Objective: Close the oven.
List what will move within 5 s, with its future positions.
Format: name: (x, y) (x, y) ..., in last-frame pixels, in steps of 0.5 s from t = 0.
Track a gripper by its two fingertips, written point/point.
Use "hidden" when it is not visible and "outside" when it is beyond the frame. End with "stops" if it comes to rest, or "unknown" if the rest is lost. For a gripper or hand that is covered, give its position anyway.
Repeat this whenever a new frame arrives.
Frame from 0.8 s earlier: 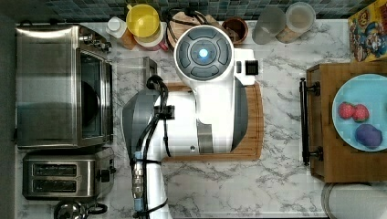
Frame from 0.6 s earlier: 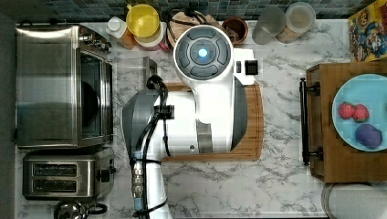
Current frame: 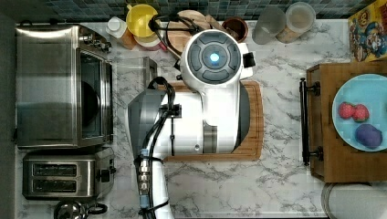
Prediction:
glass toaster oven door: (134, 100) (134, 100) (134, 100) (134, 100) (134, 100) (134, 100) (134, 100) (134, 100) (133, 100) (130, 99) (121, 99)
gripper: (203, 80)/(198, 76) (194, 79)/(188, 78) (208, 87)/(203, 87) (209, 97)/(204, 97) (191, 106)/(187, 106) (172, 111)/(169, 111) (164, 108)/(161, 108) (160, 107)/(157, 107) (159, 107)/(156, 106) (152, 105)/(148, 105) (133, 101)/(128, 101)

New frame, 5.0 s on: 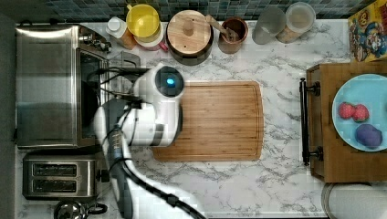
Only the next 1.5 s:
glass toaster oven door: (121, 99) (102, 98) (94, 98) (93, 98)
gripper: (133, 101)/(128, 101) (94, 97)/(88, 98) (91, 101)/(86, 101) (96, 96)/(91, 96)

